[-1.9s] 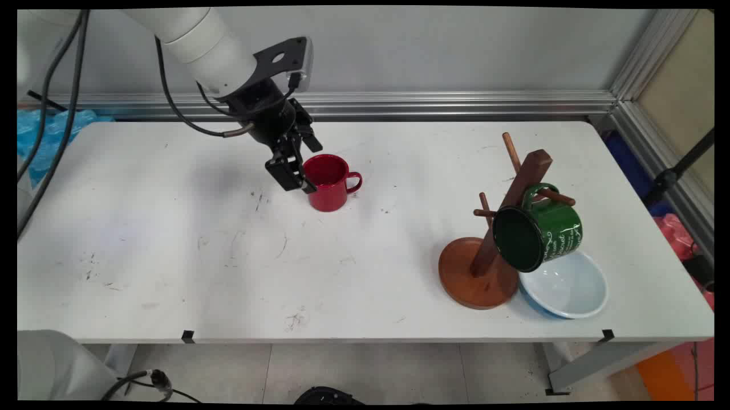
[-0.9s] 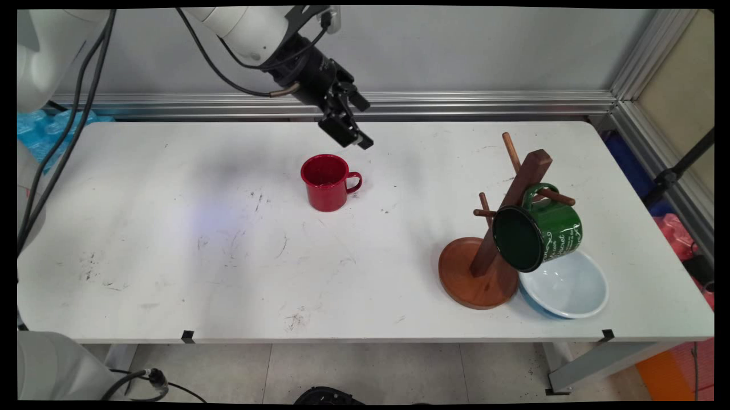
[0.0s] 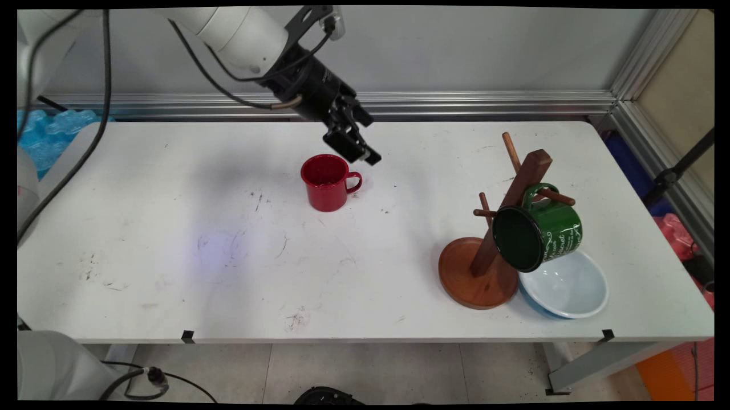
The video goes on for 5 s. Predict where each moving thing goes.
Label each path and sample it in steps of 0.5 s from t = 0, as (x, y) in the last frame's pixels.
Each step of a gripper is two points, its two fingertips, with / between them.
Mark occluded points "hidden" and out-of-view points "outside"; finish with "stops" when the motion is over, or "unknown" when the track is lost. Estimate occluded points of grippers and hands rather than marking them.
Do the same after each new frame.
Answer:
green mug with white lettering: (537, 230) (537, 230) (537, 230) (537, 230) (537, 230) (537, 230) (537, 230) (537, 230) (539, 230) (550, 232) (562, 232)
robot gripper: (375, 161)/(368, 122) (369, 195)/(362, 153) (387, 235)/(374, 189) (423, 264)/(405, 219) (469, 277)/(447, 235) (517, 282)/(491, 241) (557, 285)/(528, 243) (585, 280)/(551, 241) (595, 275)/(563, 239) (582, 264)/(567, 247) (574, 260)/(567, 251)

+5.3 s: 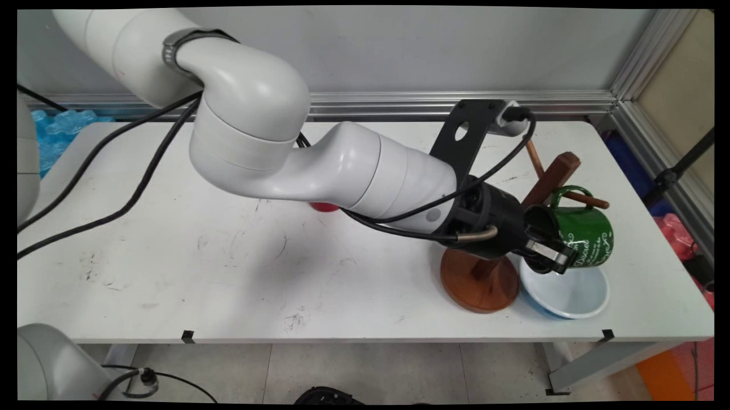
green mug with white lettering: (568, 232) (571, 231) (584, 235) (596, 243) (609, 252) (609, 278) (572, 309) (516, 299) (461, 285) (408, 261) (360, 242)
robot gripper: (571, 260)/(567, 252) (574, 259)/(569, 251) (588, 264)/(582, 256) (603, 271)/(597, 263) (619, 281)/(613, 273) (623, 307)/(618, 297) (586, 332)/(584, 322) (524, 319)/(524, 309) (462, 302)/(465, 293) (403, 277)/(407, 269) (351, 259)/(355, 251)

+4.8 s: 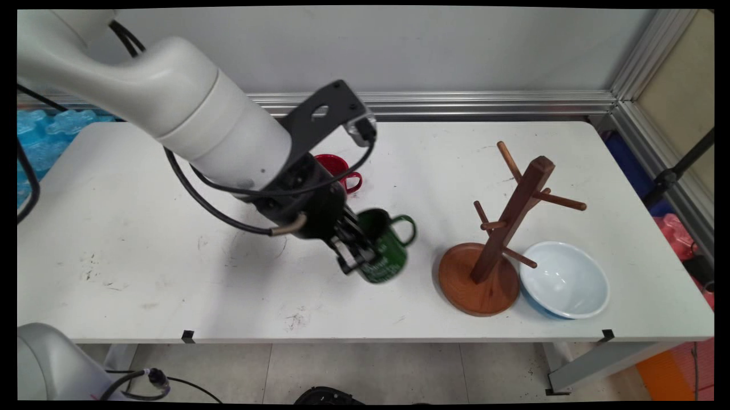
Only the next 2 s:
green mug with white lettering: (375, 246) (337, 236) (299, 226) (289, 237) (293, 246)
robot gripper: (367, 262)/(372, 254) (326, 253)/(330, 245) (285, 245)/(289, 237) (279, 259)/(281, 251) (284, 269)/(286, 261)

